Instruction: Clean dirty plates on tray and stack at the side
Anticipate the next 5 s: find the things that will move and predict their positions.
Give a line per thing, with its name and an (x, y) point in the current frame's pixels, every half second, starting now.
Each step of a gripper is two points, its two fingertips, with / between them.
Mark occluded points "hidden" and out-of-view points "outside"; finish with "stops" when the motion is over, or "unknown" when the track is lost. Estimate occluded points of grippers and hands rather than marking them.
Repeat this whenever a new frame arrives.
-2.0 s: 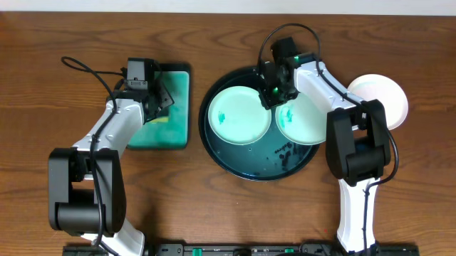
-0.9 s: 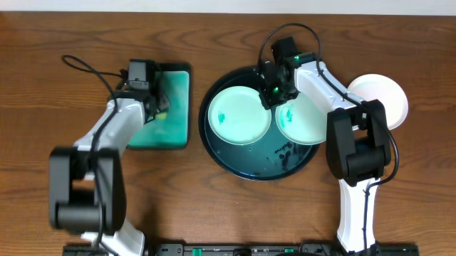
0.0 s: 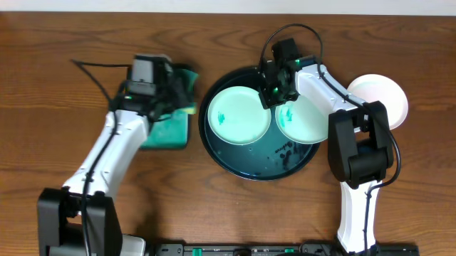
mint green plate: (239, 115) (239, 115) (239, 115) (239, 115) (239, 114) (238, 113) (237, 112) (236, 111) (236, 110) (240, 100) (245, 90)
yellow-green sponge: (185, 92) (232, 101) (230, 103) (227, 105) (227, 105) (227, 105) (228, 105) (227, 105) (226, 105) (198, 102) (171, 99)
robot's left gripper: (187, 94)/(189, 94) (231, 102)/(233, 101) (229, 113)/(231, 112) (211, 105)/(213, 105) (229, 102)/(231, 102) (227, 114)/(228, 113) (209, 101)/(210, 101) (230, 96)/(232, 95) (221, 98)/(222, 98) (199, 87)/(201, 86) (168, 78)/(170, 78)
robot's right gripper: (263, 102)/(263, 102) (263, 102)/(263, 102) (263, 102)/(263, 102) (263, 102)/(263, 102) (263, 102)/(263, 102) (263, 101)/(263, 101) (262, 101)/(262, 101) (262, 101)/(262, 101) (262, 101)/(262, 101) (261, 100)/(261, 100) (266, 90)/(266, 90)

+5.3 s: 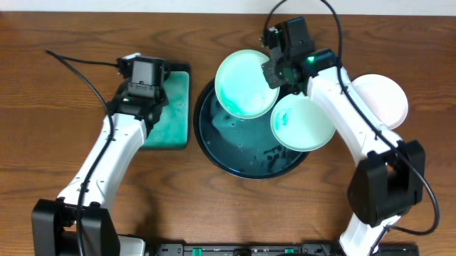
mint green plate: (247, 84) (253, 75) (261, 69) (266, 69) (267, 70) (269, 70) (270, 70) (273, 73) (265, 80) (270, 74) (333, 63)
robot's right gripper: (273, 67)/(273, 67) (261, 54)/(261, 54) (265, 47)/(265, 47) (268, 42)/(268, 42) (261, 48)/(261, 48) (258, 58)/(258, 58) (255, 59)/(255, 59) (264, 57)/(264, 57) (257, 70)/(257, 70) (295, 56)/(295, 56) (375, 67)/(375, 67)

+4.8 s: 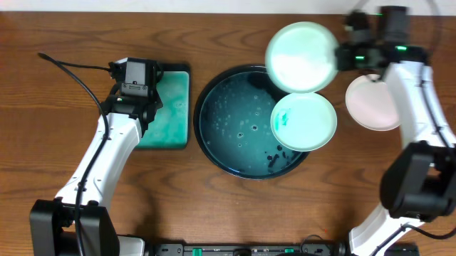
mint green plate: (302, 57) (375, 74) (377, 95) (377, 101) stops
mint green plate: (304, 121) (304, 121) (304, 121) (304, 121) (304, 121) (304, 121) (304, 121) (298, 118) (285, 109) (269, 101) (259, 103)
yellow-green sponge: (148, 98) (148, 98) (148, 98) (148, 98) (148, 98) (148, 98) (148, 98) (148, 98) (150, 97) (182, 92) (225, 93)
robot's left gripper: (132, 98)/(135, 97) (132, 98)/(135, 97) (132, 96)/(135, 95) (132, 96)/(135, 95) (133, 95)/(135, 94) (133, 95)/(135, 94) (133, 95)/(135, 94) (133, 95)/(135, 94) (135, 95)/(137, 94) (179, 84)/(181, 84) (223, 92)/(225, 92)
robot's right gripper: (342, 53)/(342, 53) (414, 85)/(414, 85) (401, 107)/(406, 111) (392, 103)/(402, 111) (339, 109)/(354, 114) (324, 117)/(341, 121) (325, 121)/(339, 126) (324, 123)/(326, 123) (314, 107)/(314, 107) (292, 101)/(292, 101) (287, 103)/(287, 103)

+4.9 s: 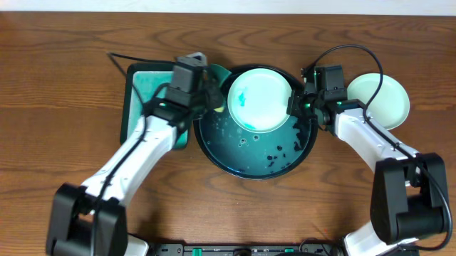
mint green plate: (260, 100) (255, 109) (251, 114) (249, 117) (249, 117) (249, 117) (249, 116) (258, 103) (274, 85) (283, 82) (287, 92)
yellow-green sponge: (217, 89) (240, 103) (243, 112) (244, 115) (243, 113) (242, 111) (226, 101) (191, 97) (162, 102) (158, 108) (158, 110)
robot's left gripper: (213, 89)/(215, 89) (242, 101)/(244, 100) (246, 113)/(247, 112) (220, 109)/(222, 108) (240, 92)/(241, 91) (243, 105)/(245, 105) (218, 97)/(220, 96) (178, 71)/(180, 71) (151, 95)/(152, 94) (141, 104)/(147, 101) (133, 109)/(155, 99)
robot's right gripper: (289, 100)/(289, 100) (282, 108)/(282, 108) (277, 118)/(277, 118) (278, 118)/(278, 118) (280, 117)/(280, 117) (280, 117)/(280, 117) (278, 115)/(278, 115) (281, 105)/(281, 105) (289, 68)/(289, 68) (276, 51)/(276, 51) (288, 62)/(295, 57)

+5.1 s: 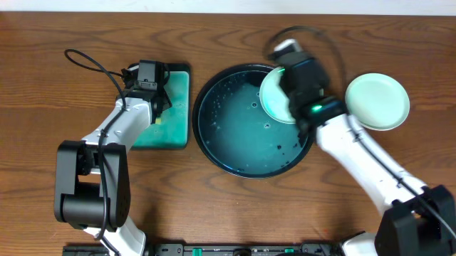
mint green plate: (289, 95) (291, 94) (291, 93) (291, 93) (288, 82) (284, 76) (279, 80) (271, 87) (271, 89) (302, 66) (387, 84)
robot's right gripper: (298, 73)/(318, 63) (316, 77)/(342, 74) (307, 85)/(331, 80) (311, 88)/(317, 87) (316, 75)/(316, 75) (296, 56)/(296, 56) (274, 56)/(274, 56) (256, 65)/(256, 65) (261, 66)/(261, 66) (336, 54)/(336, 54) (422, 94)/(422, 94)

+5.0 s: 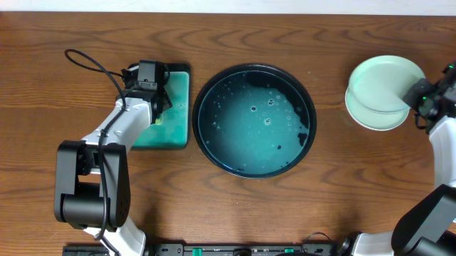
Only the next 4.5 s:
mint green plate: (387, 84) (377, 100) stops
robot's right gripper: (422, 94)/(422, 94) (402, 106)/(420, 121) (397, 88)/(432, 110) (317, 108)/(355, 113) (310, 126)/(348, 129) (312, 134)/(349, 135) (317, 149)/(353, 148) (322, 146)/(359, 144) stops

